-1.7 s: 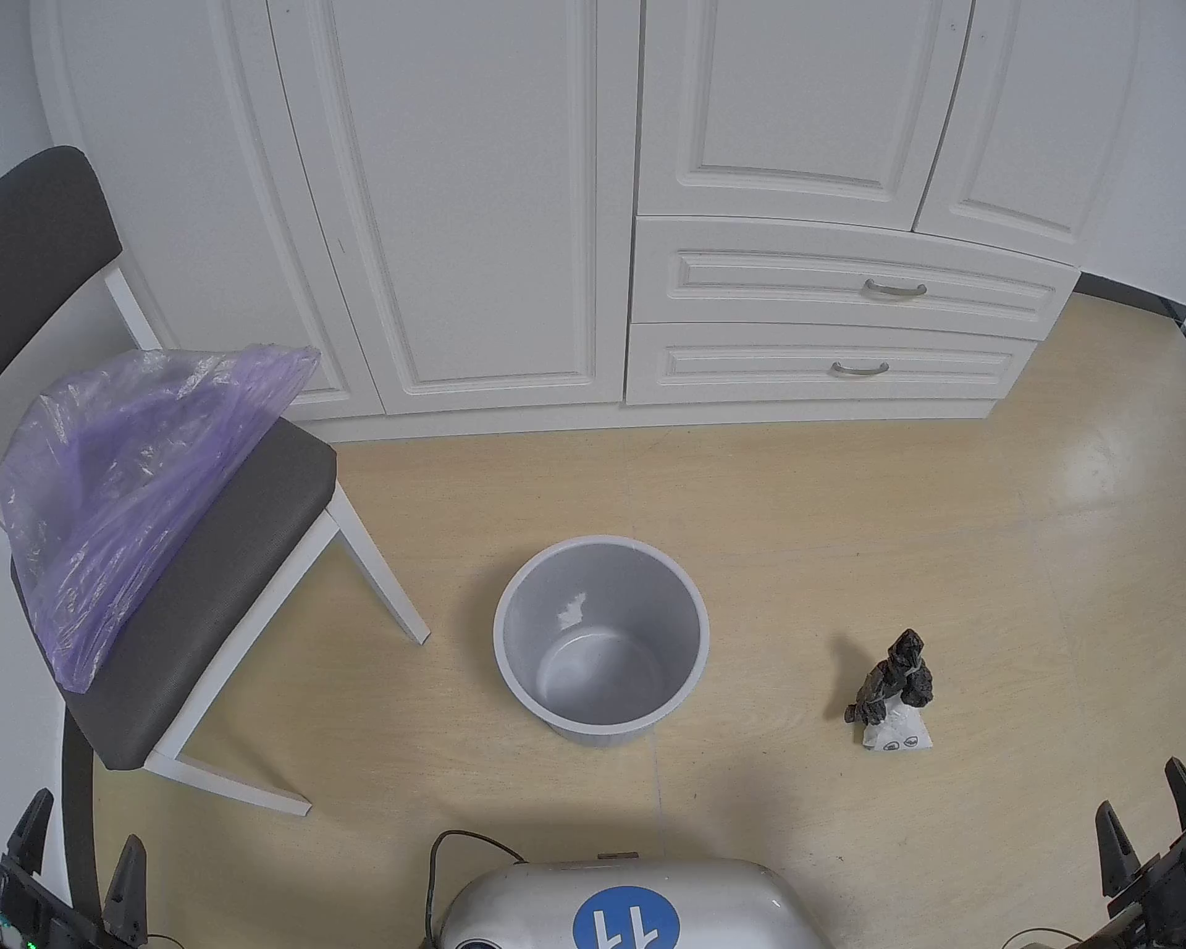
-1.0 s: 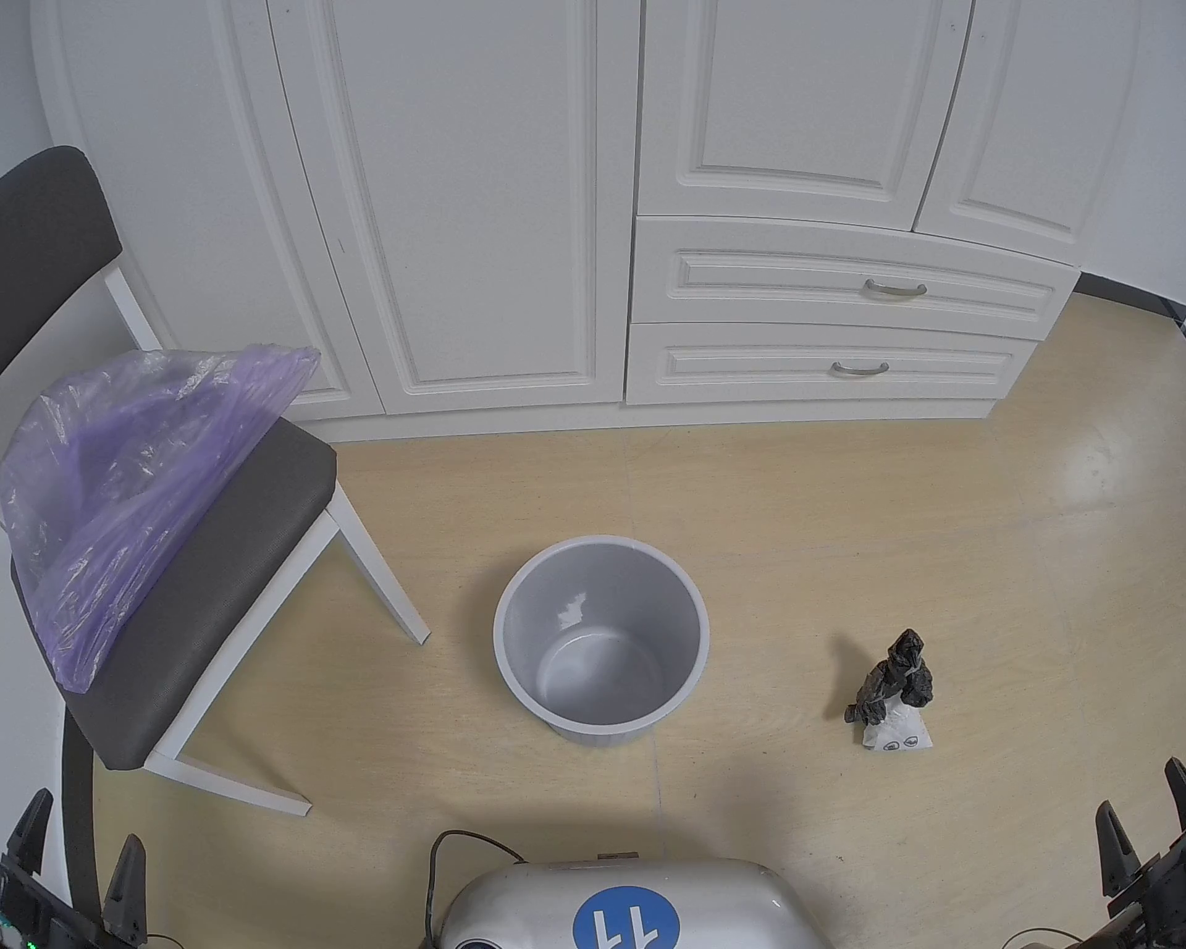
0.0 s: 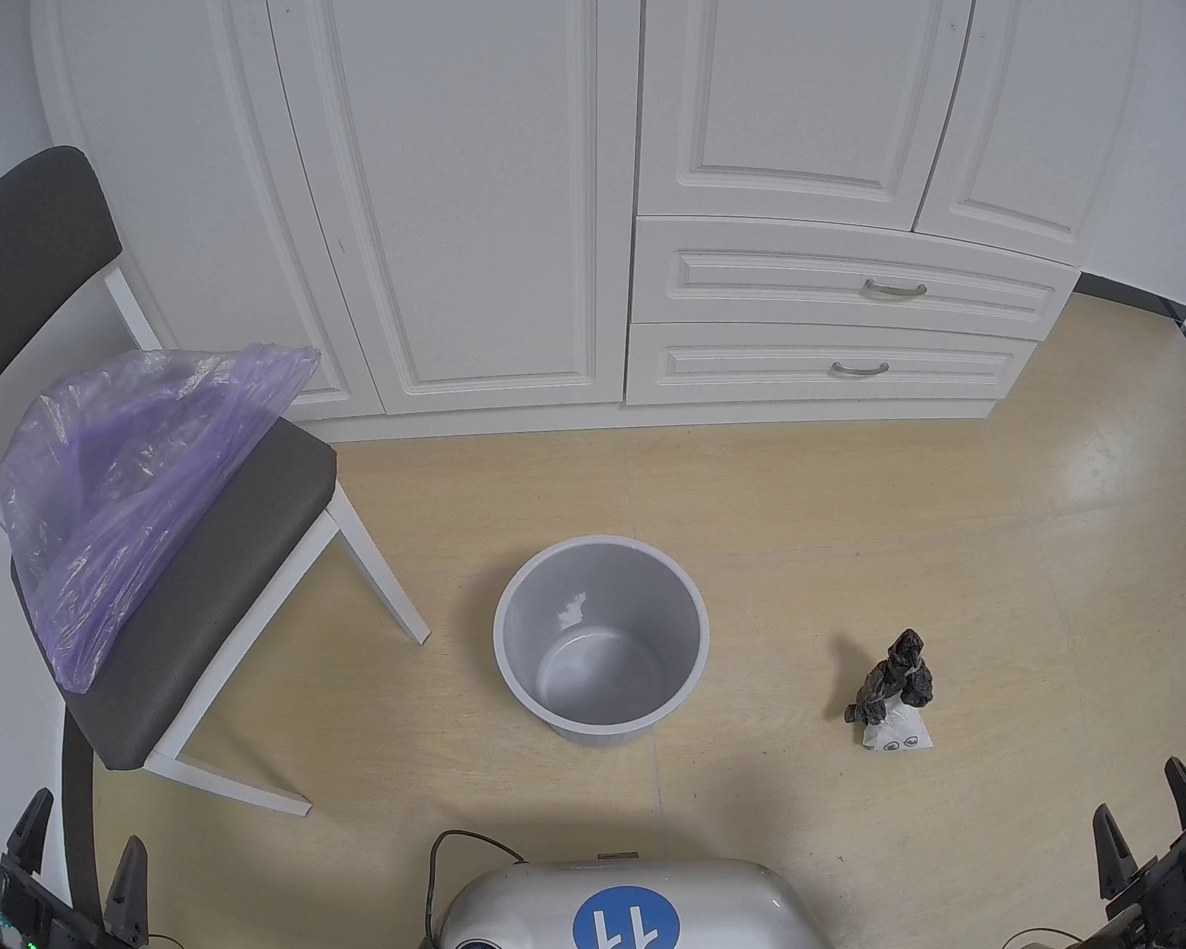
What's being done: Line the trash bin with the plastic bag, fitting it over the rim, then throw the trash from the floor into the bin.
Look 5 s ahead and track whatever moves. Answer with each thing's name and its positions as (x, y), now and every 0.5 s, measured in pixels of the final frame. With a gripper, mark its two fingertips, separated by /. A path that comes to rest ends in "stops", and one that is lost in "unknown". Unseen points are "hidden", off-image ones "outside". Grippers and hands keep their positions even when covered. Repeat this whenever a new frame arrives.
purple plastic bag: (133, 482) (133, 482) (133, 482) (133, 482) (133, 482) (133, 482) (133, 482) (134, 480) (140, 465) (144, 453) (140, 442)
robot's left gripper: (53, 797)/(139, 843) (28, 775)/(103, 811) outside/(74, 802) outside/(7, 594) outside/(35, 570) outside/(65, 678) (13, 627)/(82, 655) (18, 635)/(84, 650) (5, 624)/(67, 627) (1, 613)/(58, 598) (11, 593)/(35, 584)
robot's right gripper: (1102, 809)/(1169, 765) (1103, 808)/(1168, 764) outside (1169, 612)/outside (1113, 573)/(1160, 573) (1089, 577)/(1141, 576) (1084, 581)/(1136, 580) (1087, 579)/(1139, 579) (1092, 580)/(1143, 579) stops

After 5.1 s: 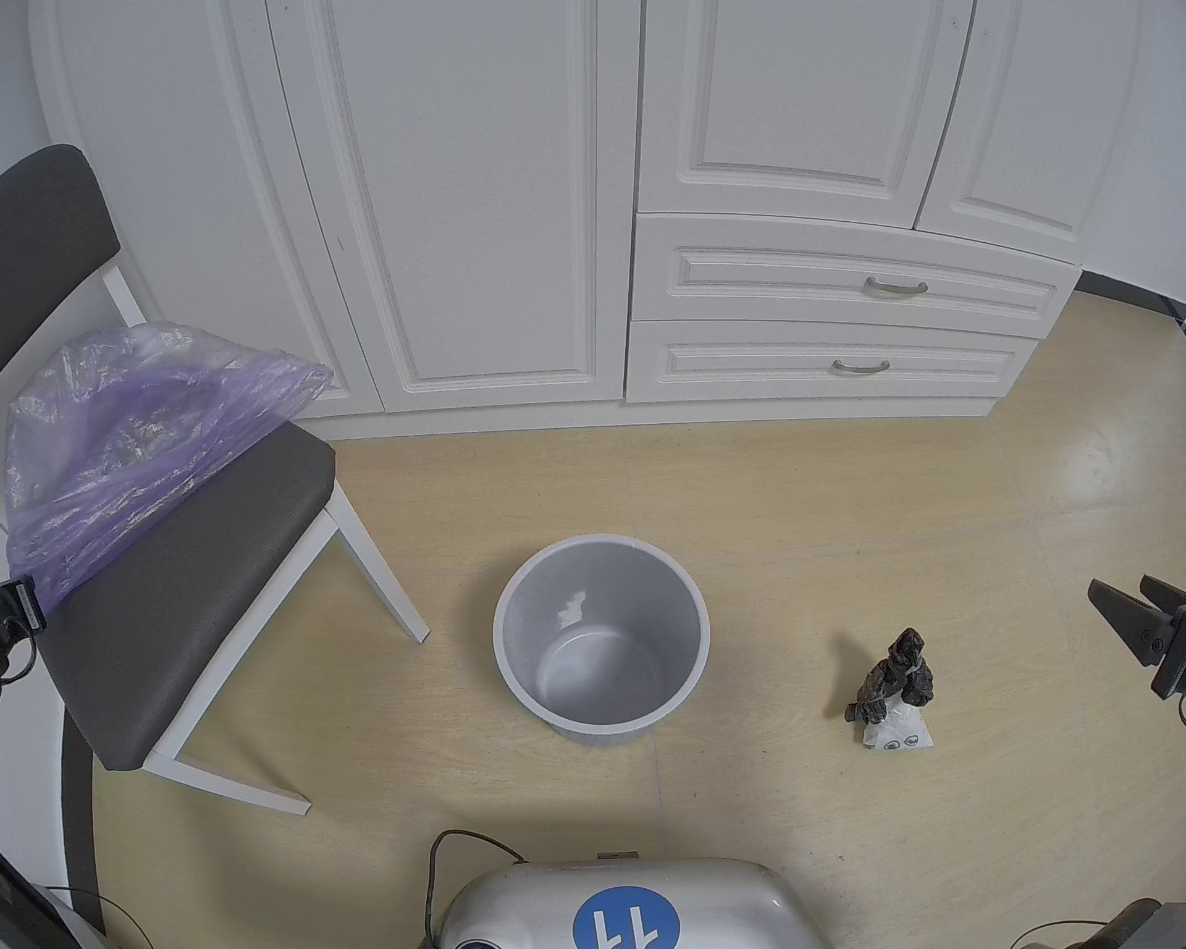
purple plastic bag: (139, 439) (146, 443) (158, 432) (260, 454) (363, 476) (467, 521) (578, 664) (565, 754) (491, 782) (484, 753) (474, 727)
robot's left gripper: (23, 589)/(31, 586) (52, 599)/(55, 598) (100, 562)/(103, 562) (199, 515)/(203, 516) (283, 416)/(288, 417) (416, 543)/(423, 548) (390, 710)/(394, 722) (367, 738)/(370, 751) (337, 728)/(340, 742) (336, 747)/(339, 762) (296, 712)/(297, 729)
robot's right gripper: (1096, 587)/(1144, 583) (1104, 585)/(1151, 578) (1108, 586)/(1156, 575) (1101, 593)/(1149, 576) (1068, 613)/(1125, 591) (1023, 645)/(1086, 614) (1004, 667)/(1071, 632) (997, 687)/(1065, 647) (985, 672)/(1053, 623) (870, 712)/(948, 658) (798, 840)/(877, 771)

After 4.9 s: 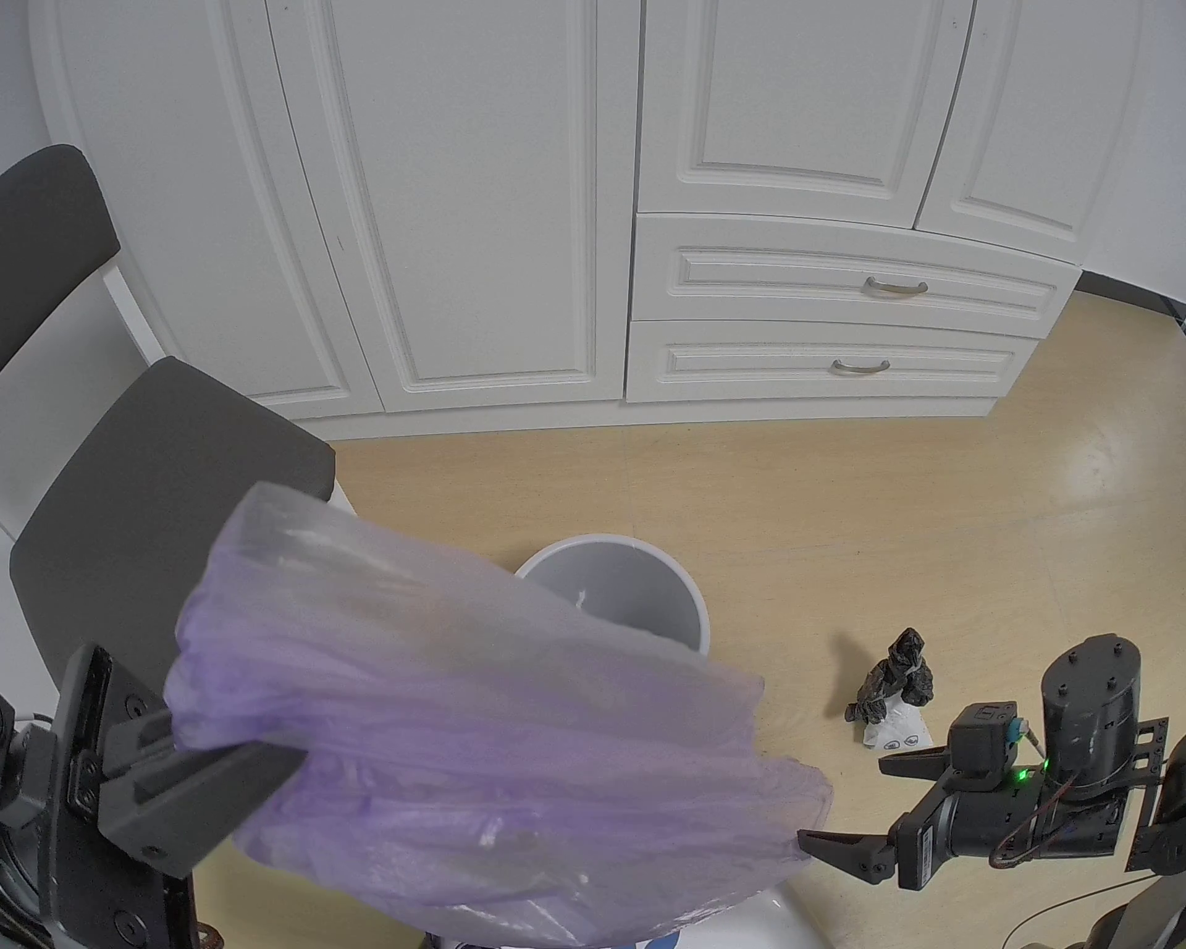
purple plastic bag: (478, 730) (456, 714) (434, 699) (436, 686) (528, 684) (663, 678) (686, 654) (700, 636) (687, 630) (673, 623) (652, 616)
robot's left gripper: (301, 717)/(303, 734) (286, 732)/(287, 750) (232, 696)/(230, 716) (210, 681)/(207, 701) (335, 667)/(336, 679) (453, 682)/(460, 686) (419, 637)/(426, 639) (400, 645)/(406, 647) (442, 580)/(448, 582) (569, 603)/(575, 608) (583, 560)/(589, 561)
robot's right gripper: (805, 835)/(883, 765) (771, 779)/(852, 732) (740, 747)/(816, 721) (762, 755)/(784, 747) (798, 695)/(802, 694) (860, 608)/(864, 607) (923, 602)/(927, 600) (981, 641)/(986, 638) (935, 636)/(939, 632) (800, 605)/(805, 602) (706, 584)/(711, 582)

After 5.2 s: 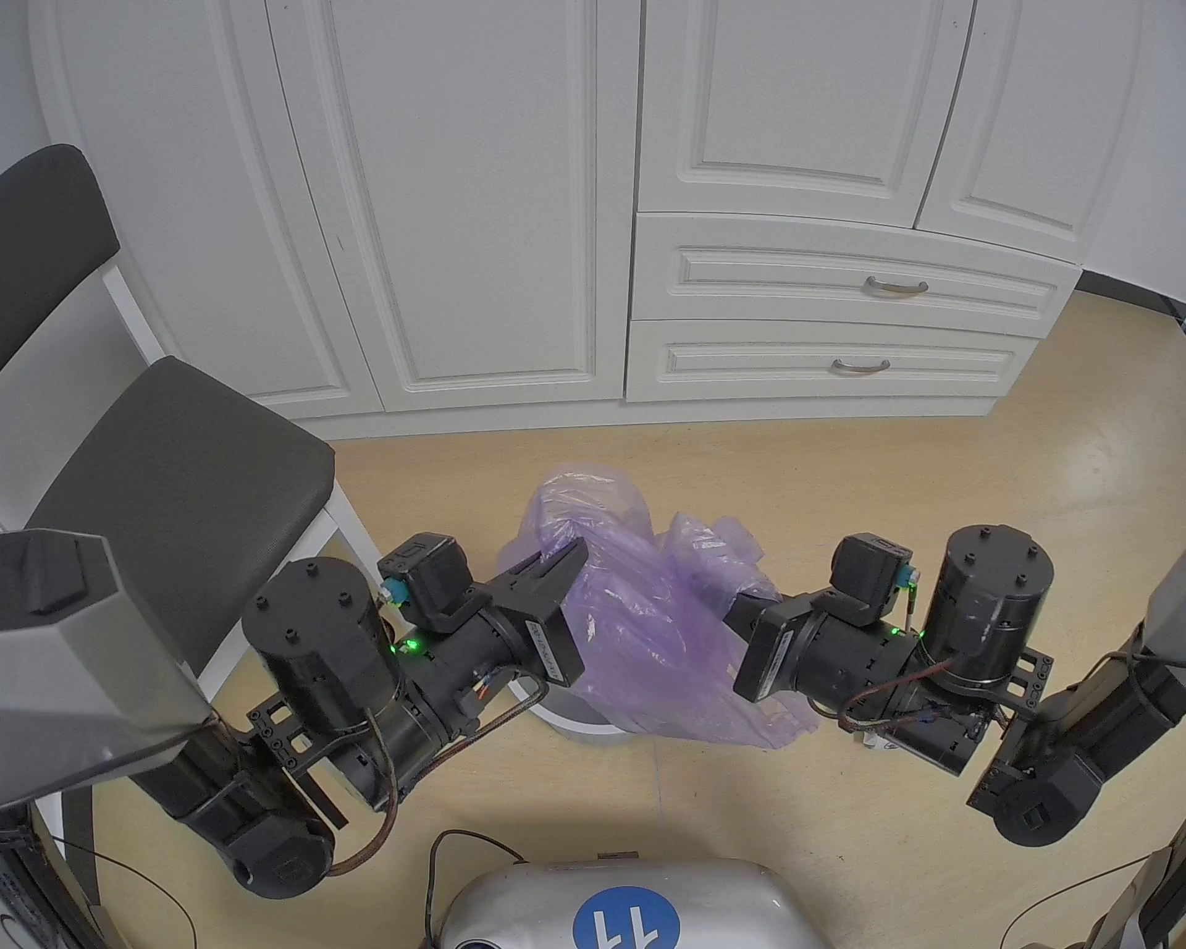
purple plastic bag: (650, 615) (643, 617) (634, 620) (627, 621) (622, 622) (617, 623) (620, 620) (622, 618) (617, 626) (610, 638) (612, 636)
robot's left gripper: (576, 551)/(582, 552) (567, 557)/(572, 557) (573, 558)/(578, 558) (545, 554)/(550, 553) (557, 546)/(561, 545) (574, 535)/(578, 535) (594, 532)/(598, 530) (566, 531)/(569, 529) (545, 560)/(548, 559) (524, 581)/(528, 580) (480, 578)/(484, 578)
robot's right gripper: (696, 582)/(700, 581) (687, 574)/(691, 574) (675, 587)/(678, 587) (645, 608)/(648, 609) (660, 610)/(663, 611) (678, 594)/(681, 595) (694, 571)/(697, 572) (692, 582)/(695, 583) (662, 623)/(665, 624) (659, 631)/(662, 632) (707, 600)/(711, 600)

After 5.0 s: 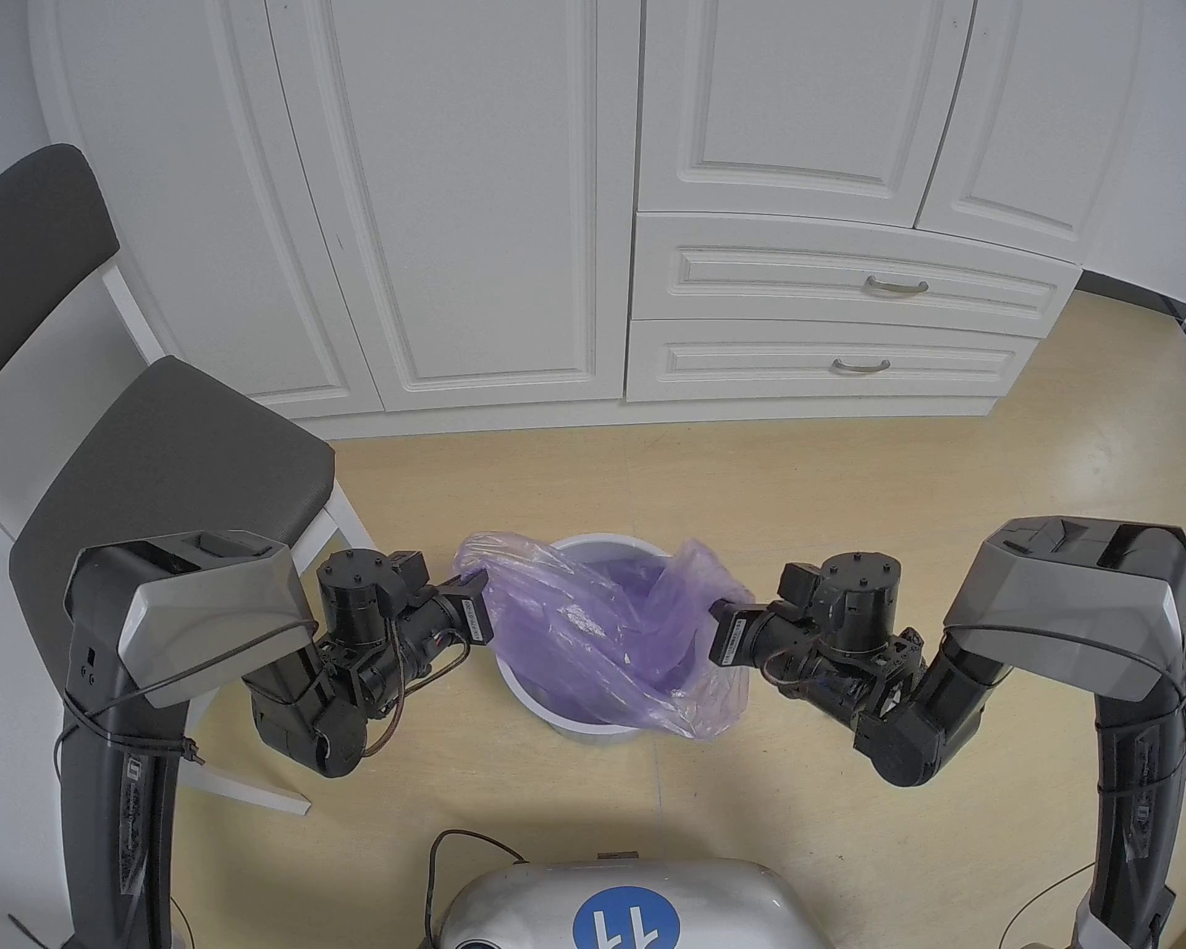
purple plastic bag: (612, 636) (612, 638) (607, 655) (602, 672) (598, 678) (596, 669) (593, 661) (586, 658) (580, 651) (574, 641) (582, 627)
robot's left gripper: (480, 578)/(484, 578) (450, 596)/(454, 597) (452, 612)/(456, 613) (436, 639)/(440, 641) (428, 635)/(432, 636) (438, 597)/(442, 597) (440, 594)/(445, 595) (443, 580)/(448, 581) (446, 549)/(450, 549) (441, 543)/(446, 544) (446, 559)/(450, 559)
robot's right gripper: (707, 600)/(711, 600) (749, 630)/(753, 629) (742, 662)/(747, 661) (748, 706)/(752, 704) (731, 715)/(734, 714) (717, 688)/(721, 687) (697, 716)/(769, 687) (698, 678)/(768, 638) (585, 726)/(656, 658) (573, 703)/(647, 641) (618, 653)/(623, 648)

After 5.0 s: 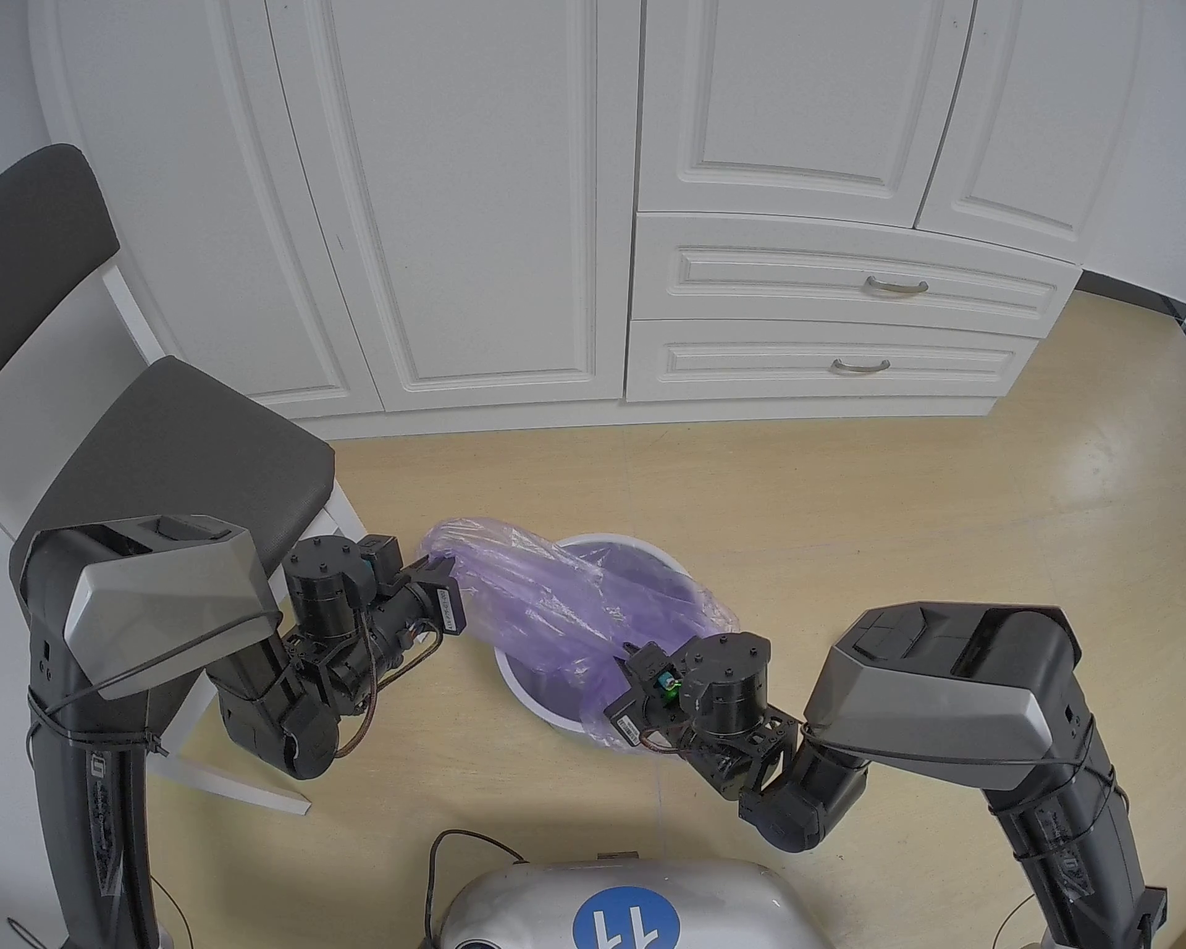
purple plastic bag: (582, 627) (578, 660) (584, 655) (589, 657) (588, 659) (589, 647) (589, 643) (599, 635) (609, 627) stops
robot's left gripper: (446, 559)/(450, 559) (450, 574)/(454, 574) (447, 566)/(451, 567) (448, 568)/(452, 569) (449, 573)/(453, 574) (446, 611)/(450, 612) (435, 646)/(451, 651) (396, 622)/(481, 660) (400, 598)/(488, 637) (423, 582)/(512, 616) (463, 598)/(552, 626)
robot's right gripper: (618, 653)/(623, 648) (581, 689)/(610, 664) (581, 664)/(659, 604) (590, 653)/(667, 596) (621, 641)/(626, 637) (651, 566)/(656, 563) (644, 534)/(648, 532) (652, 520)/(656, 518) (631, 467)/(638, 466) (586, 501)/(672, 484) (702, 533)/(780, 509)

